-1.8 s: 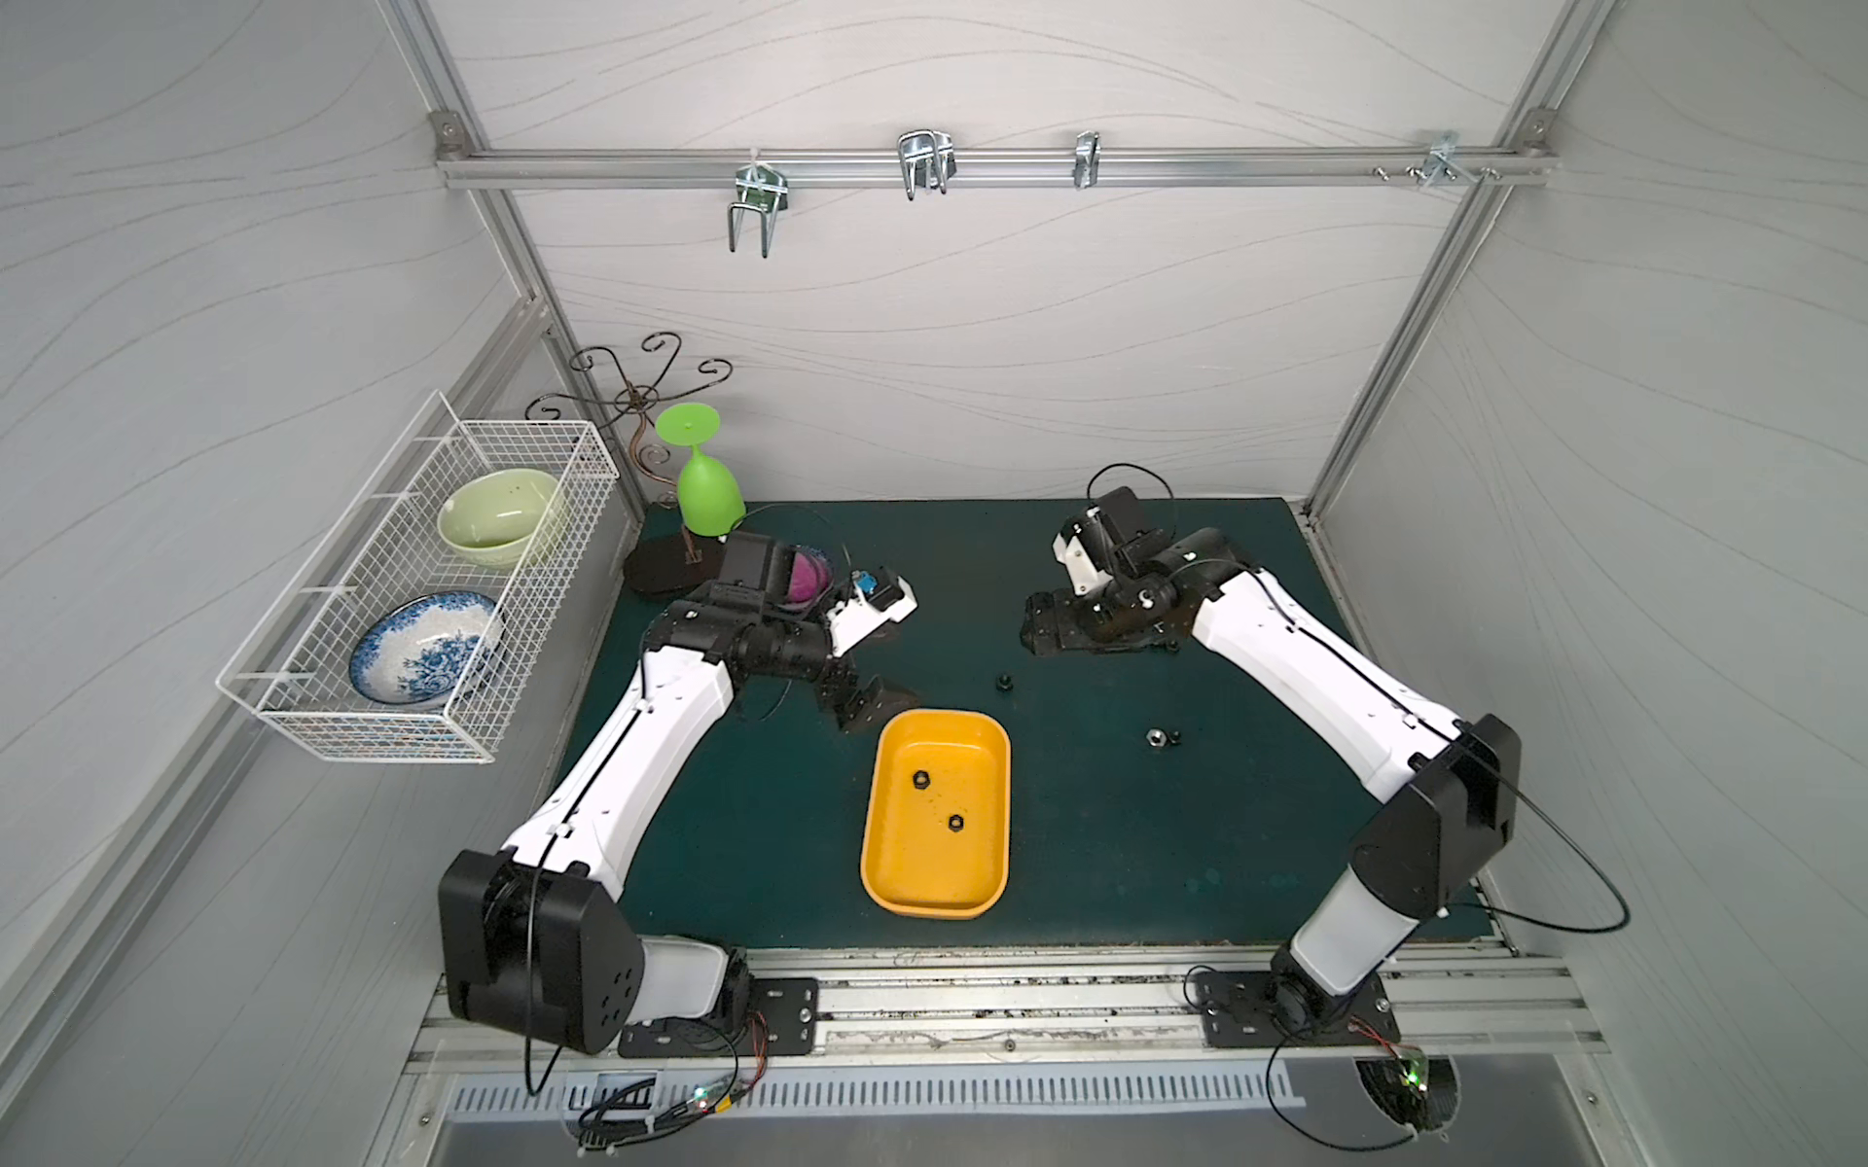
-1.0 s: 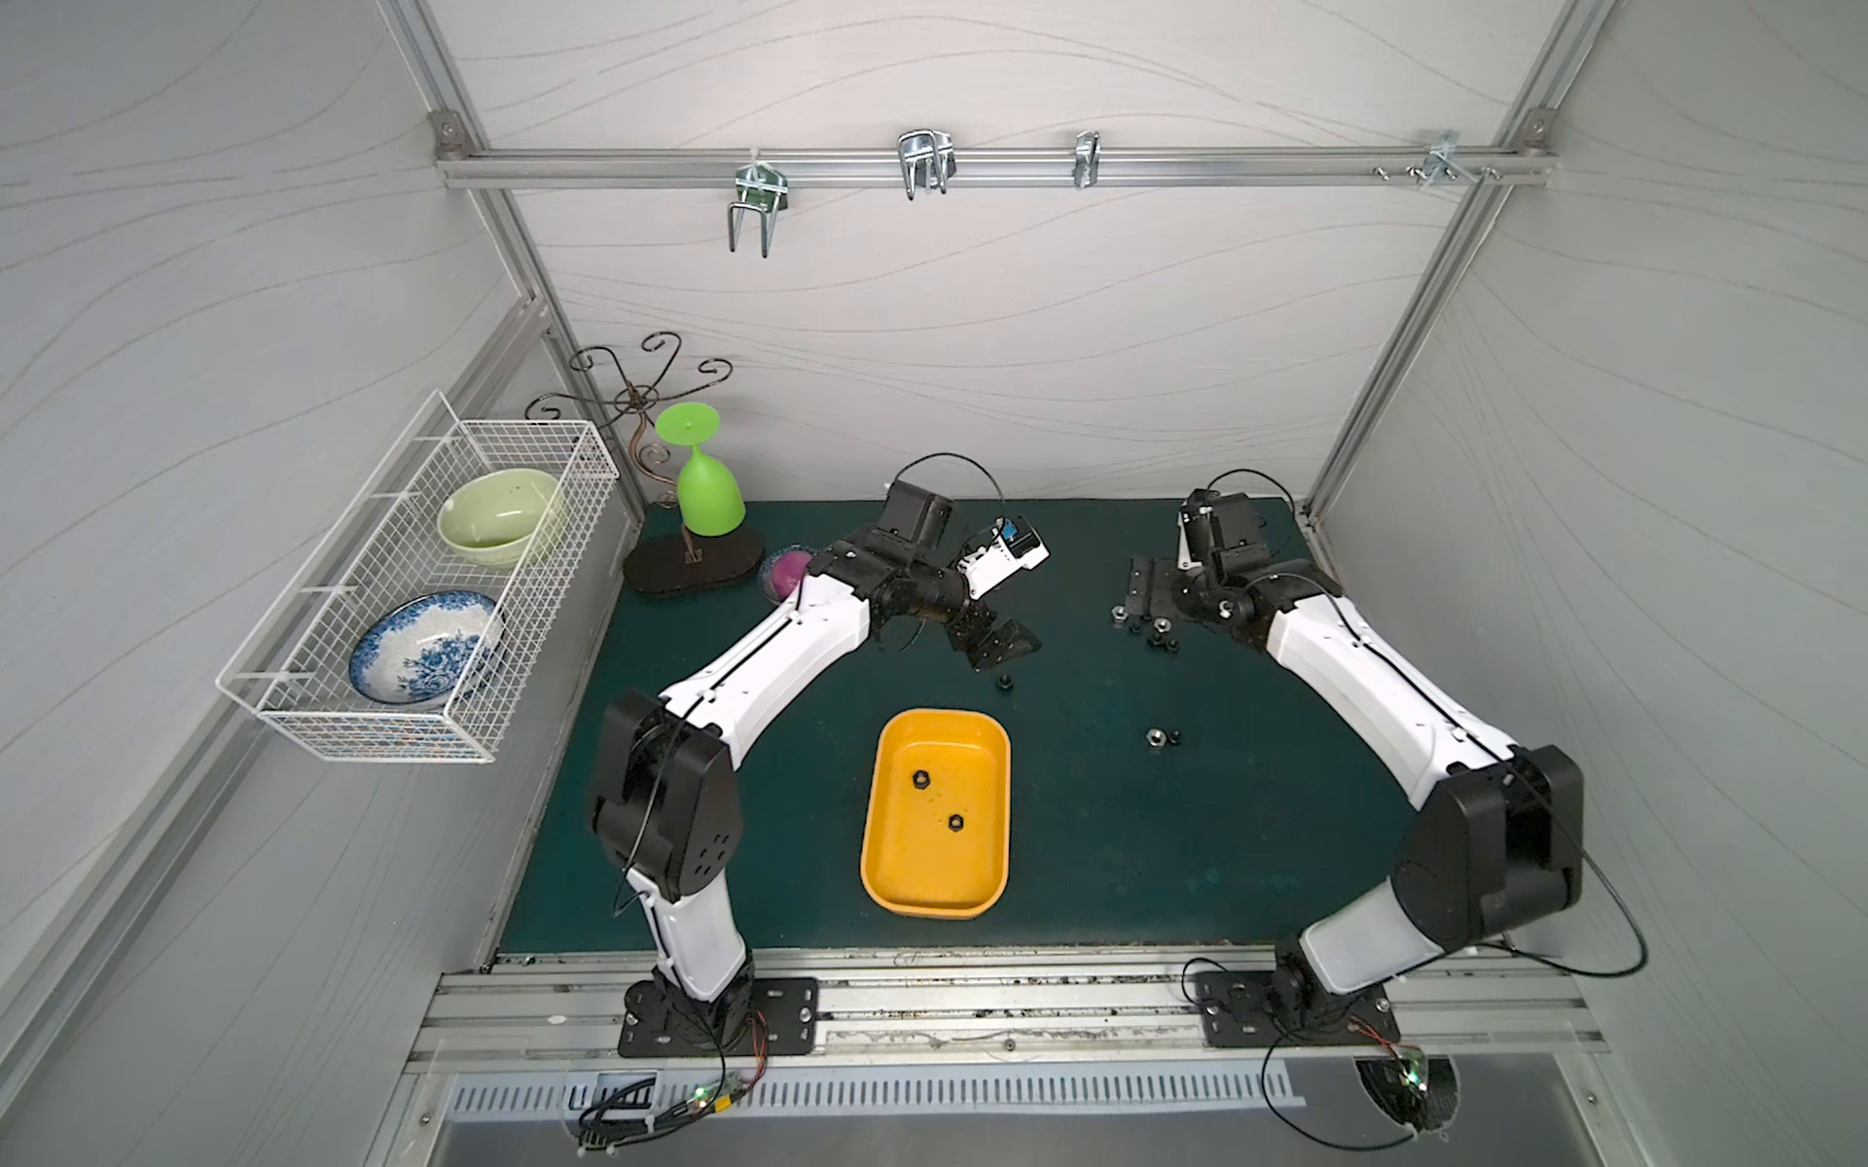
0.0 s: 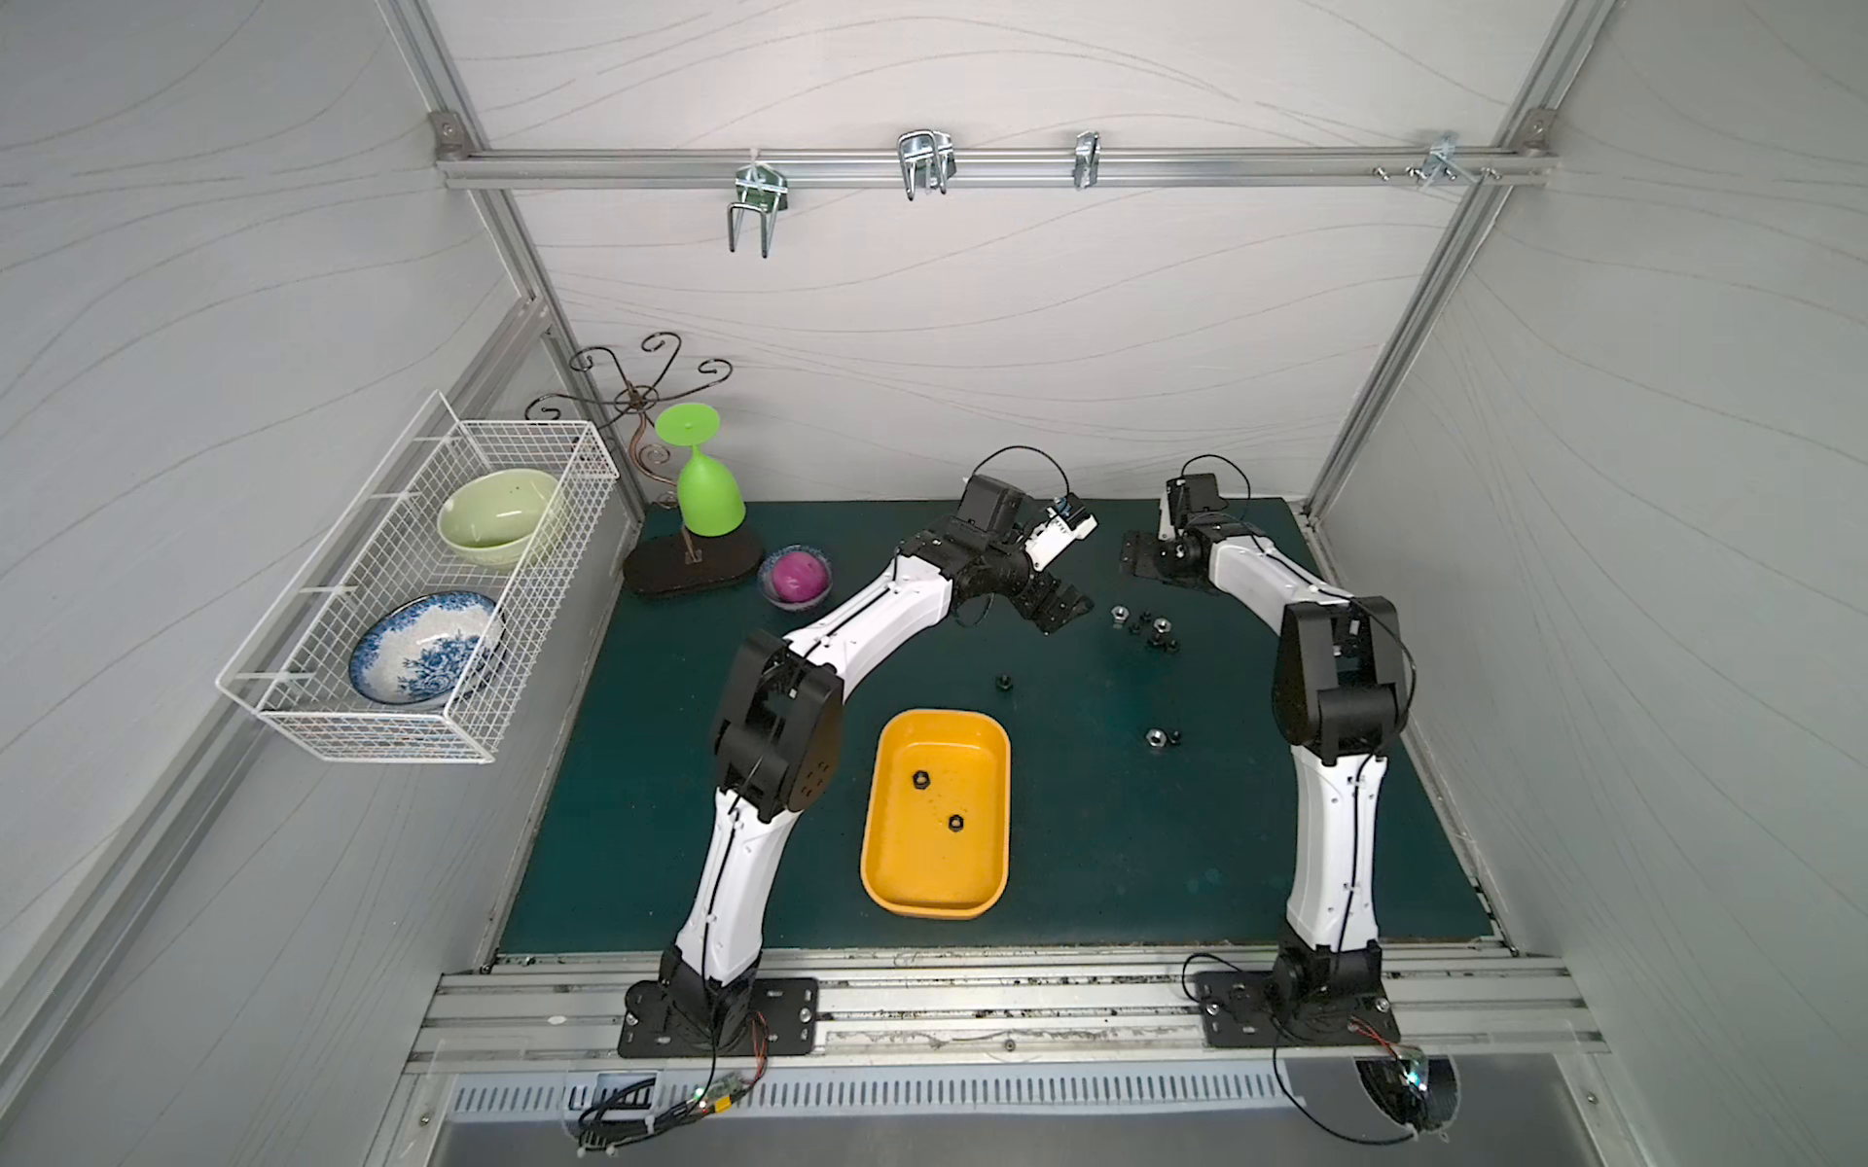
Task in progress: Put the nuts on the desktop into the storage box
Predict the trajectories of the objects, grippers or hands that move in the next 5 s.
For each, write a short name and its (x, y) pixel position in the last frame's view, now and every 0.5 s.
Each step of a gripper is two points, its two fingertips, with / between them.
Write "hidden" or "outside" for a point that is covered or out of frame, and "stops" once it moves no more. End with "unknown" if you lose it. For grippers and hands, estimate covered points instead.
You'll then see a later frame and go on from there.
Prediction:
robot's right gripper: (1123, 561)/(1177, 565) (1119, 563)/(1167, 568) (1118, 563)/(1165, 571) (1124, 545)/(1164, 562) (1124, 526)/(1149, 554) (1105, 536)/(1125, 560) (1091, 556)/(1115, 569) (1086, 579)/(1117, 581) stops

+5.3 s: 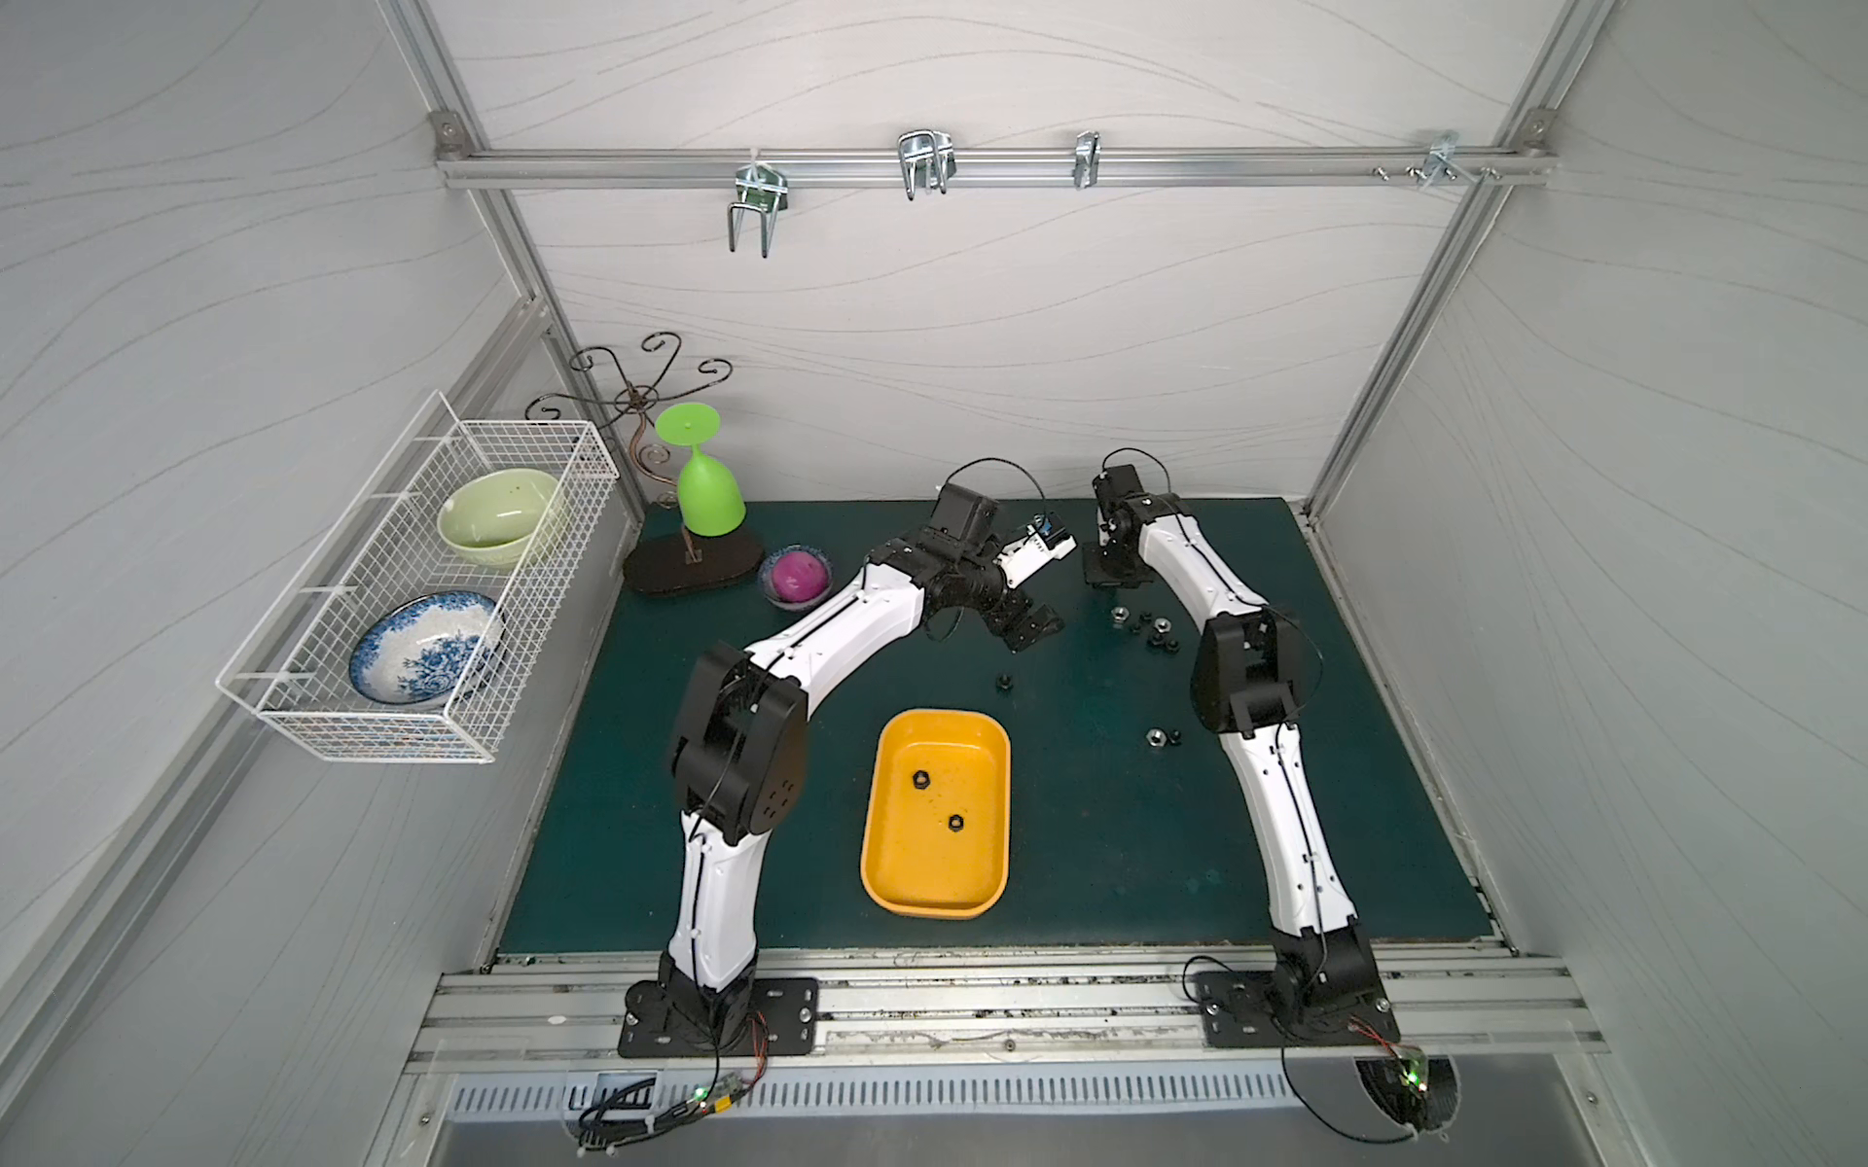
robot's left gripper: (1027, 572)/(1059, 624) (1027, 571)/(1058, 623) (1017, 564)/(1050, 619) (972, 547)/(1006, 609) (900, 614)/(923, 686) (862, 658)/(880, 733) (839, 712)/(854, 783) (826, 730)/(842, 799) (830, 736)/(842, 812) (832, 748)/(841, 825) (830, 750)/(838, 828)
robot's right gripper: (1098, 583)/(1110, 582) (1099, 583)/(1111, 582) (1104, 554)/(1118, 552) (1063, 578)/(1077, 574) (1020, 623)/(1032, 614) (966, 727)/(973, 712) (946, 781)/(952, 764) (939, 791)/(944, 776) (937, 787)/(942, 772) (948, 793)/(953, 779) (942, 802)/(954, 770)

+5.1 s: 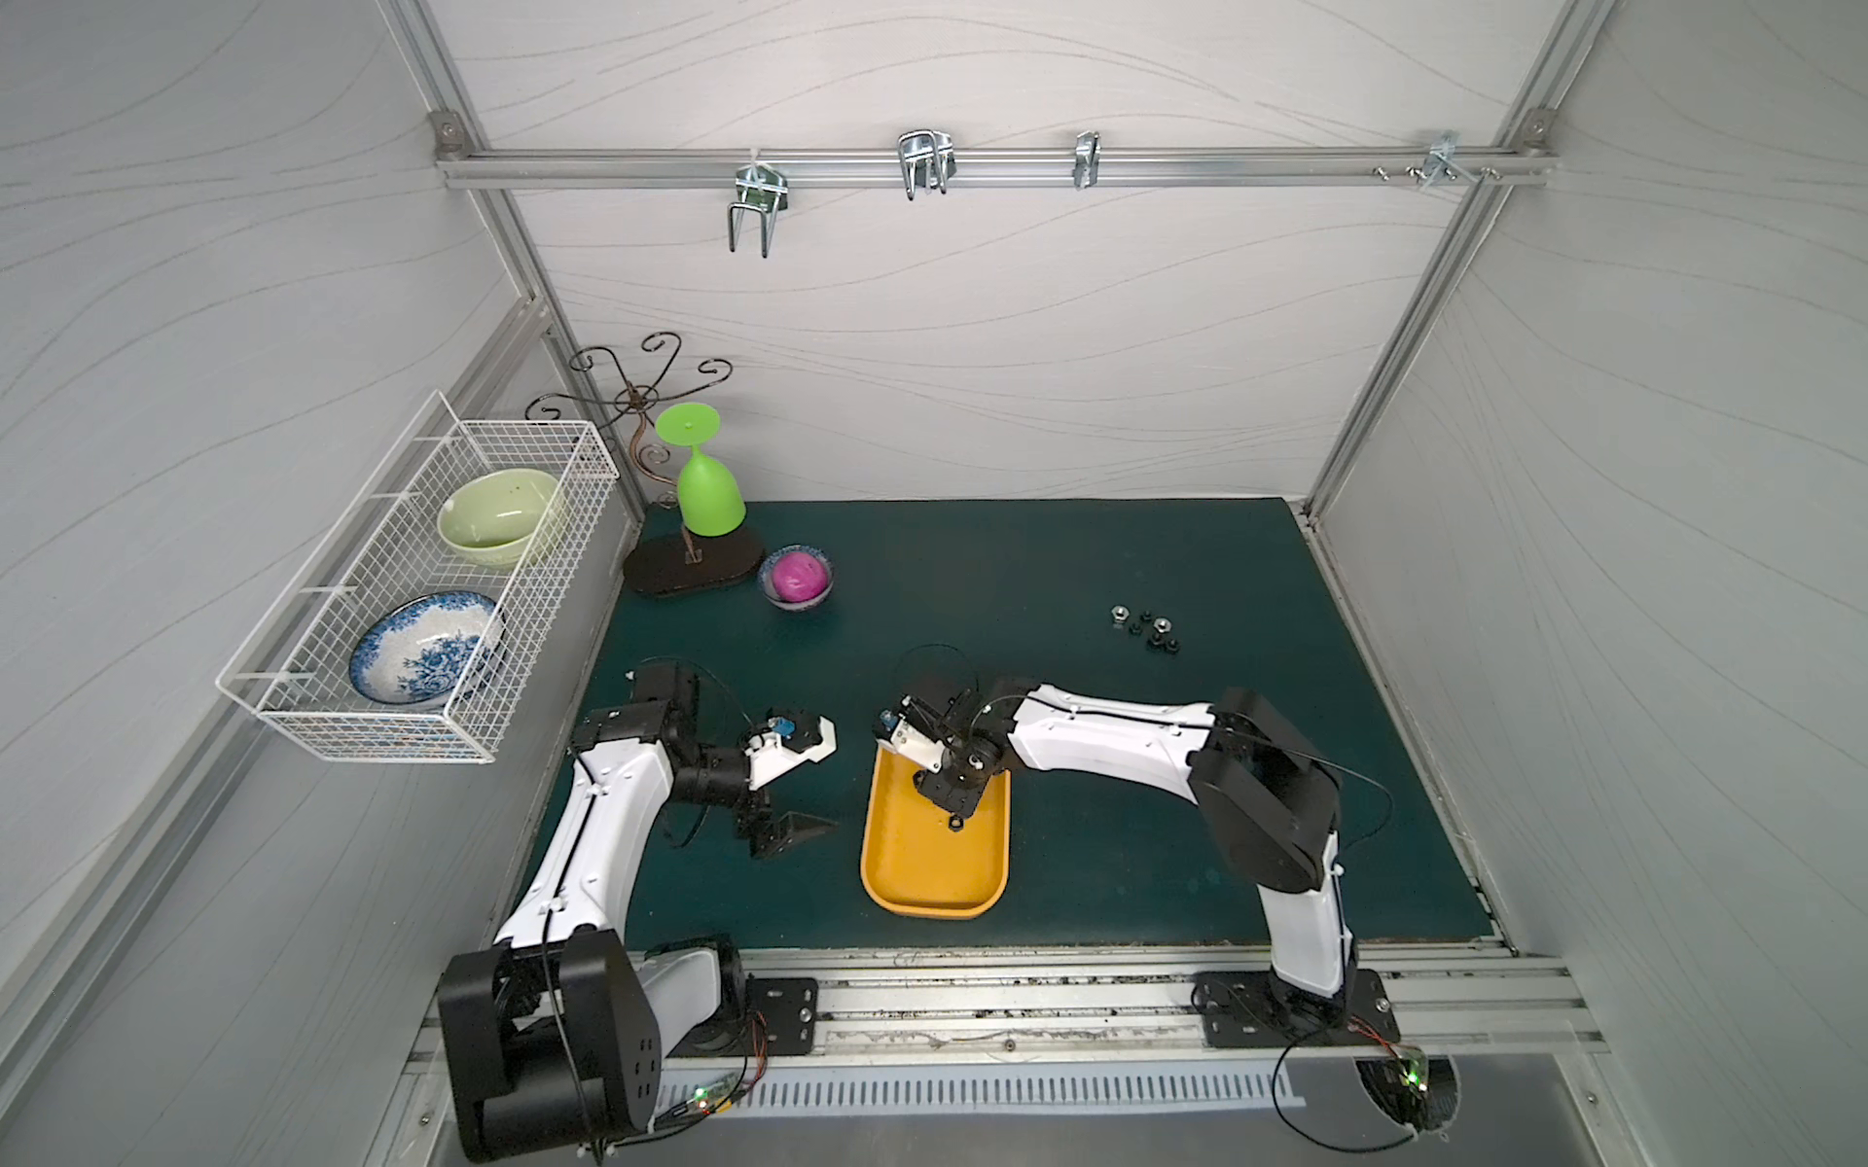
robot's left gripper: (830, 746)/(837, 825) (853, 731)/(856, 814) (896, 718)/(902, 792) (908, 691)/(929, 750) (947, 665)/(973, 719) (1023, 678)/(1046, 733) (1058, 668)/(1076, 729) (1083, 675)/(1087, 743) stops
robot's right gripper: (940, 800)/(953, 768) (938, 761)/(964, 725) (993, 699)/(1061, 659) (1064, 685)/(1142, 678) (1114, 674)/(1188, 693) (1167, 720)/(1236, 765) (1168, 742)/(1223, 795) (1163, 716)/(1206, 761) (1166, 728)/(1189, 762) (1175, 744)/(1184, 757) (1178, 729)/(1188, 742)

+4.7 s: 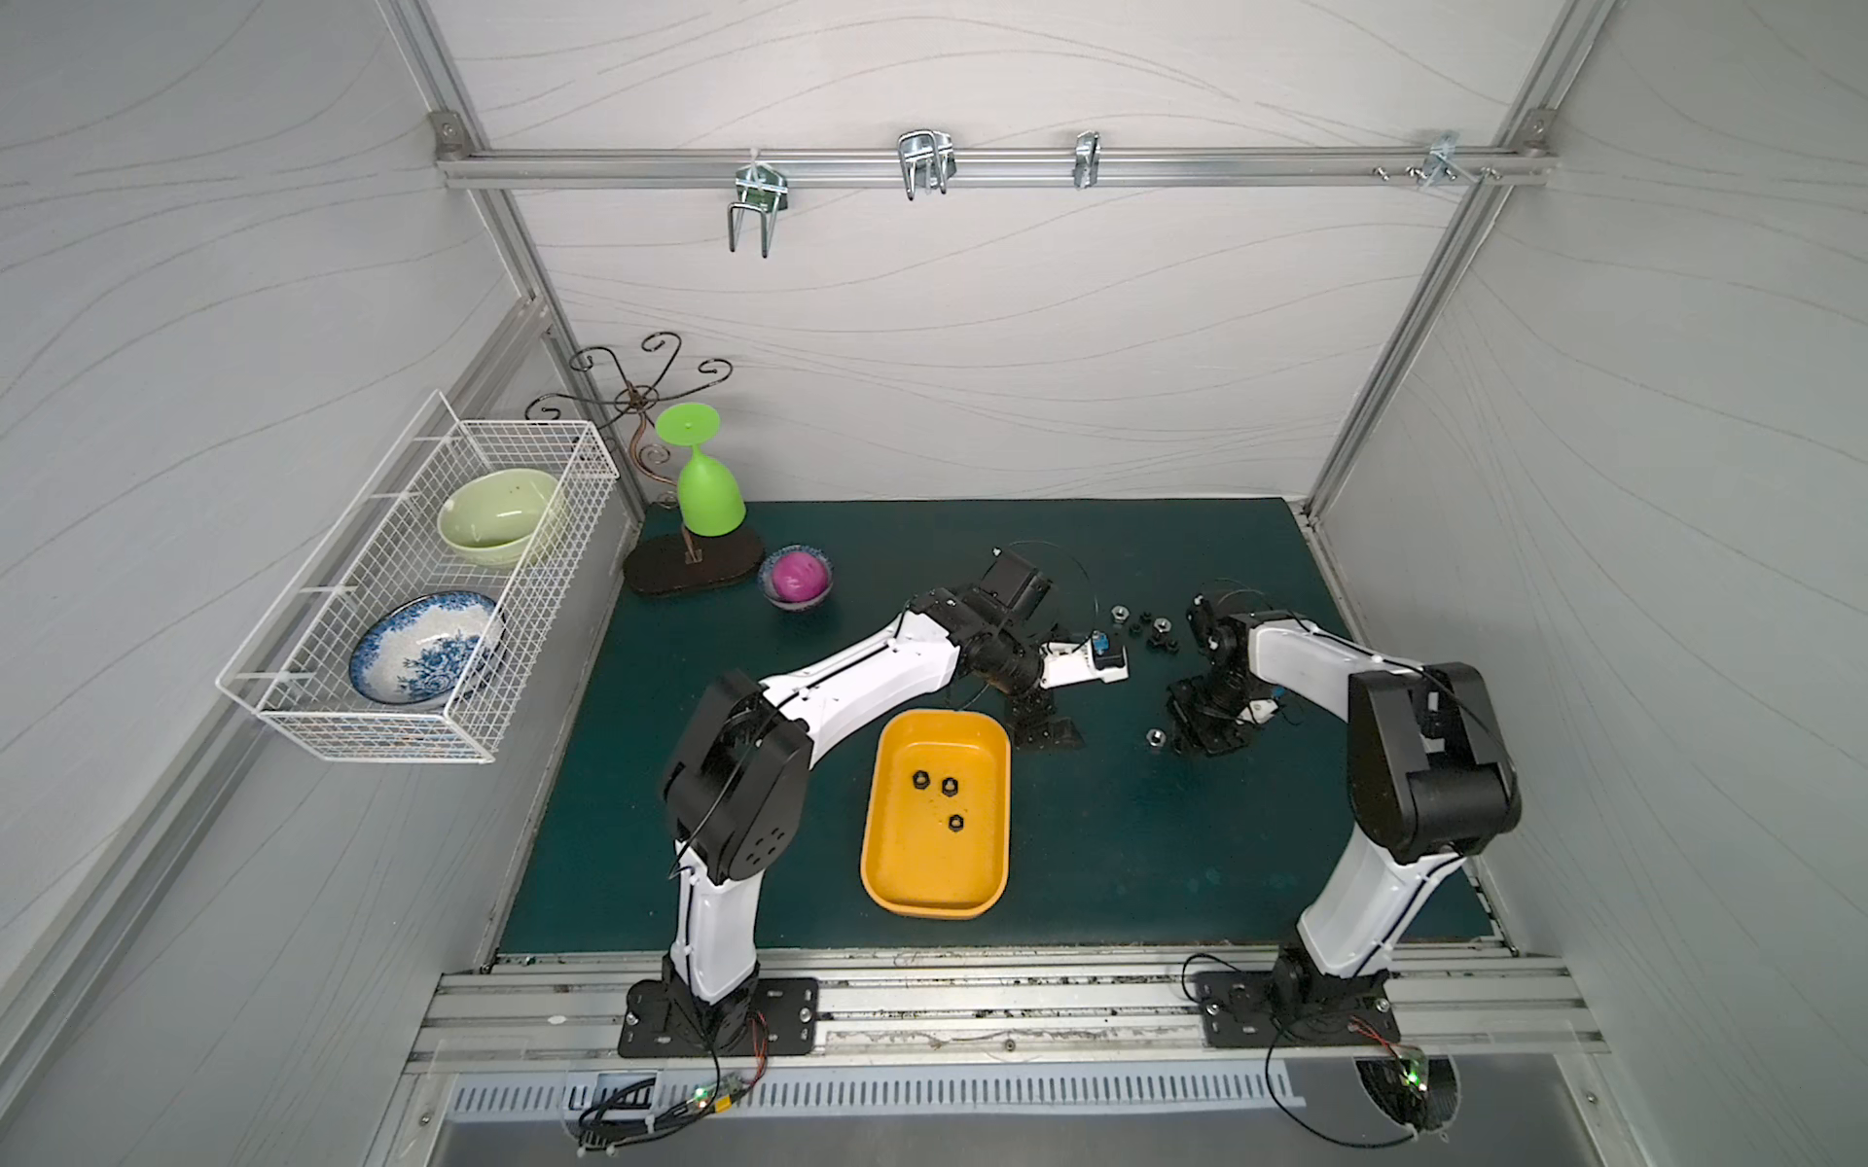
black nut: (1179, 738) (1191, 712) hidden hidden hidden hidden hidden (934, 831) stops
robot's left gripper: (1082, 676)/(1082, 745) (1085, 658)/(1085, 730) (1064, 635)/(1066, 712) (968, 619)/(979, 692) (877, 655)/(894, 720) (839, 684)/(856, 750) (826, 699)/(846, 761) (822, 730)/(842, 788) (821, 728)/(842, 787) (819, 696)/(848, 746) (852, 655)/(890, 701)
robot's right gripper: (1175, 744)/(1184, 756) (1181, 706)/(1193, 718) (1138, 644)/(1152, 653) (1051, 659)/(1066, 664) (958, 704)/(974, 706) (929, 739)/(945, 740) (916, 801)/(932, 801) (927, 830)/(943, 830) (918, 833)/(949, 831) (929, 756)/(966, 759) (1006, 661)/(1080, 676)

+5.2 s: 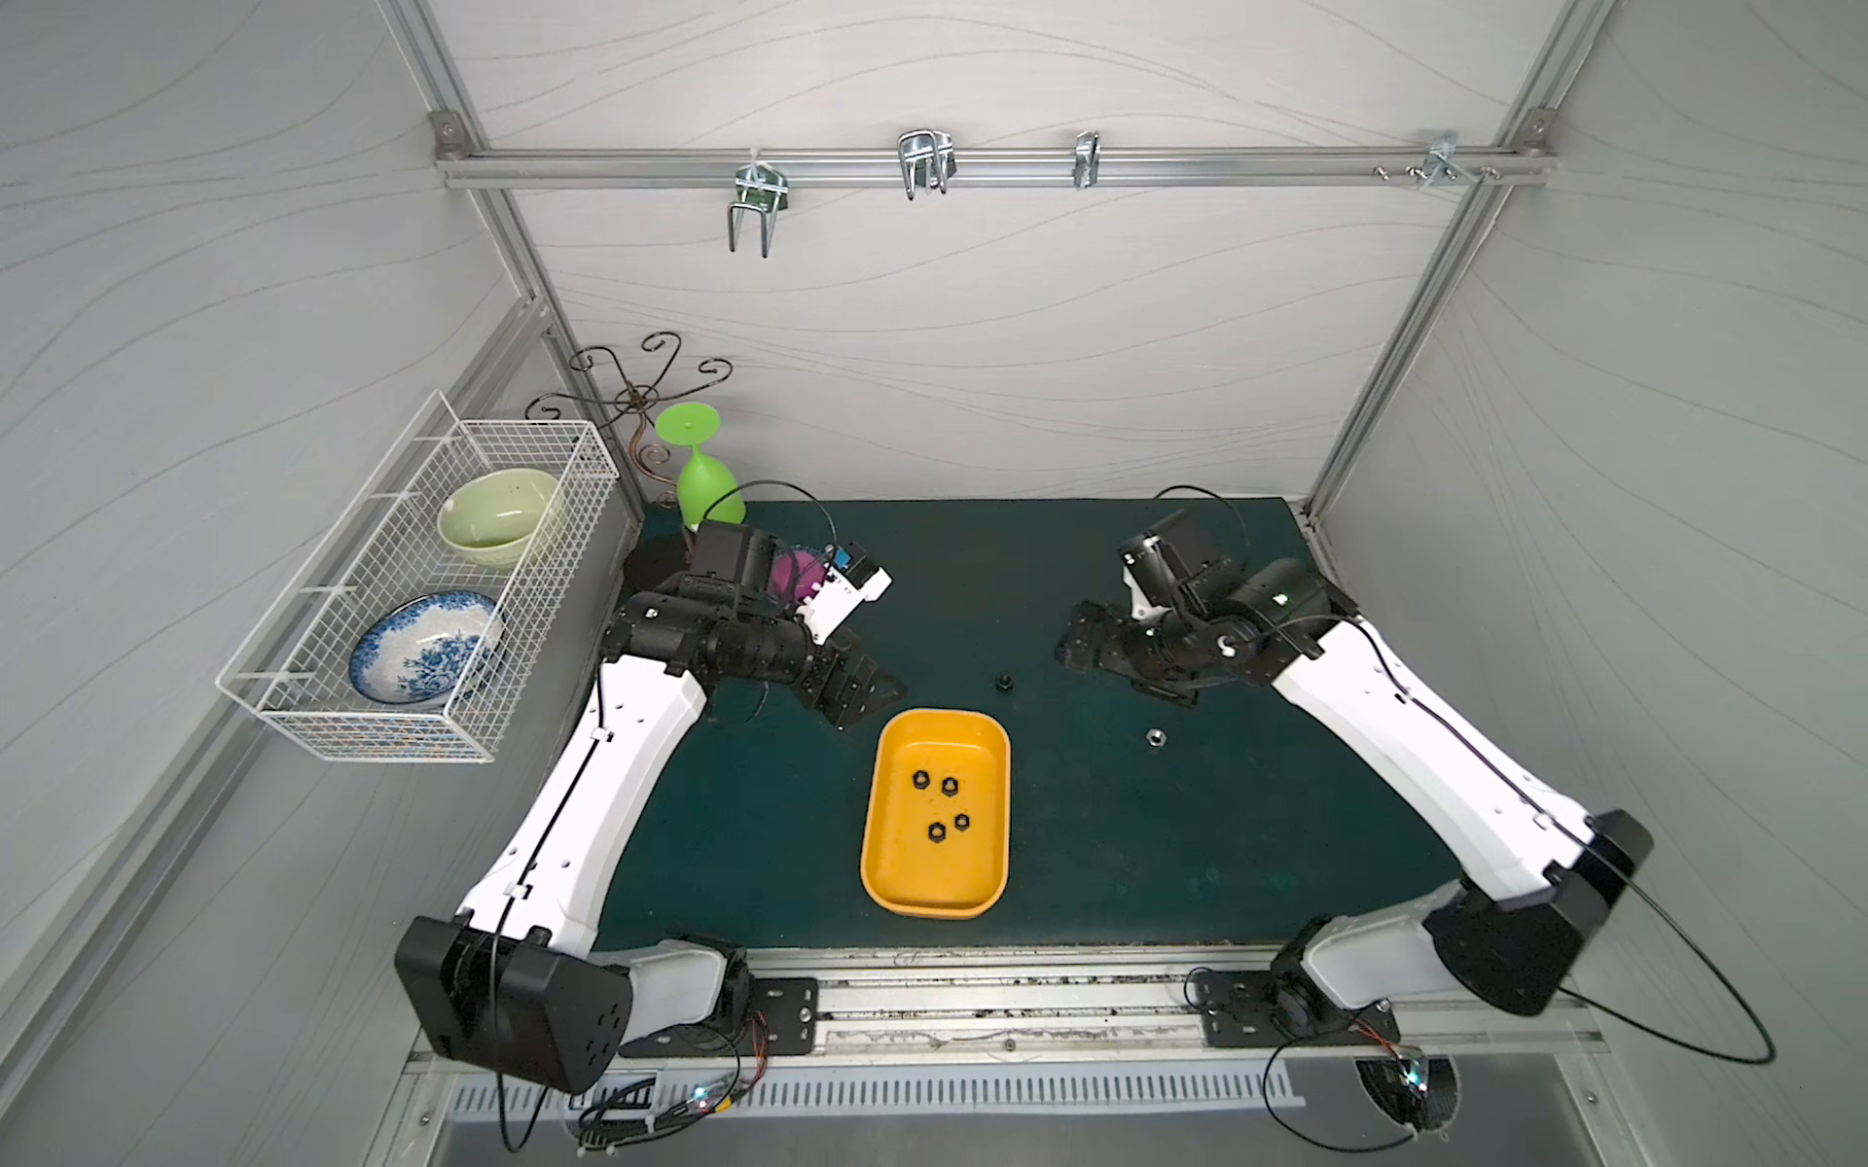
robot's left gripper: (863, 644)/(905, 691) (891, 629)/(943, 662) (969, 624)/(1013, 665) (1051, 612)/(1074, 669) stops
robot's right gripper: (1058, 659)/(1134, 676) (1125, 672)/(1198, 687) (1142, 654)/(1202, 674) (1127, 630)/(1165, 645) (1129, 629)/(1150, 638) stops

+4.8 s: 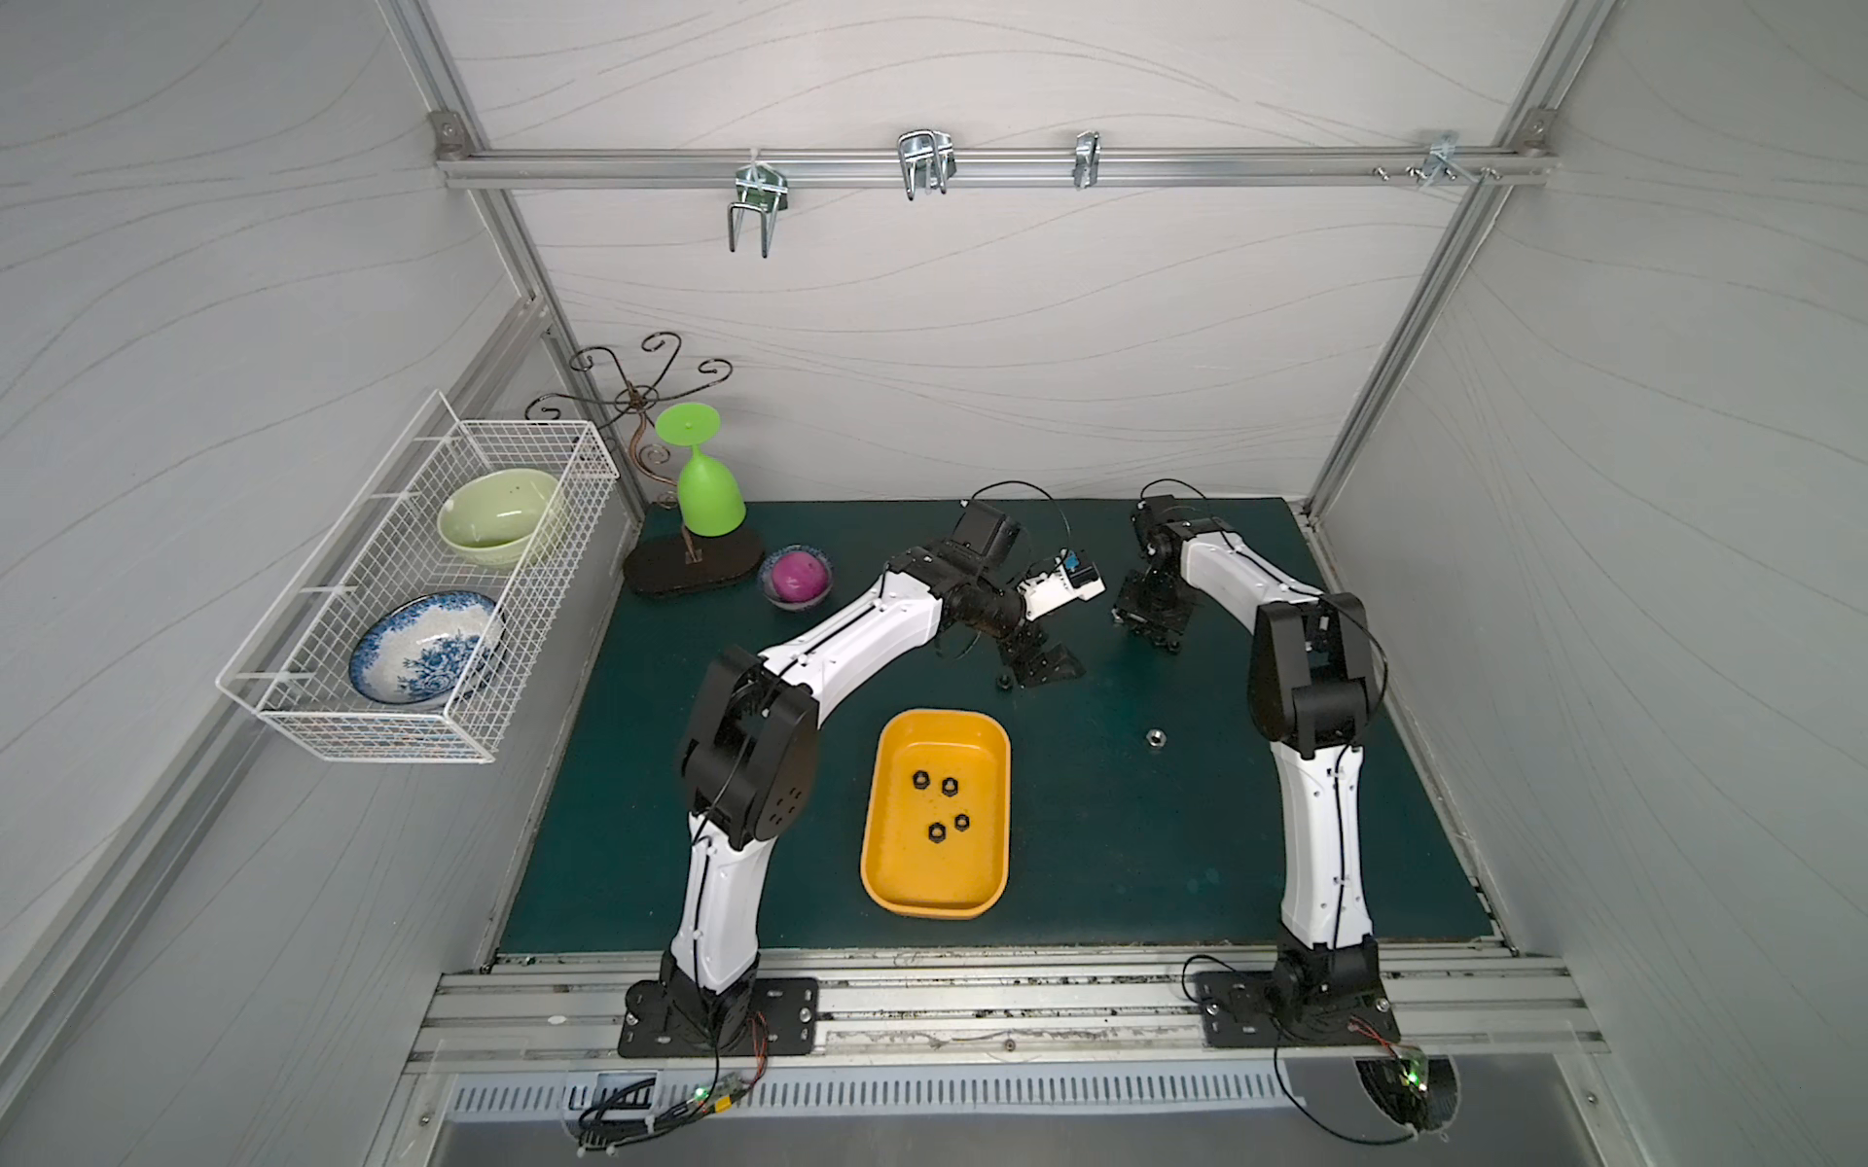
robot's left gripper: (1065, 615)/(1083, 673) (1061, 611)/(1078, 671) (1049, 585)/(1069, 649) (1015, 565)/(1040, 634) (926, 622)/(942, 692) (865, 644)/(878, 719) (851, 697)/(858, 773) (847, 726)/(854, 799) (836, 739)/(843, 811) stops
robot's right gripper: (1135, 626)/(1146, 630) (1139, 612)/(1151, 616) (1138, 582)/(1151, 587) (1094, 592)/(1107, 595) (1031, 623)/(1046, 624) (945, 688)/(959, 685) (935, 747)/(949, 742) (928, 783)/(942, 779) (915, 810)/(928, 807) (904, 810)/(918, 806) (896, 812)/(923, 803)

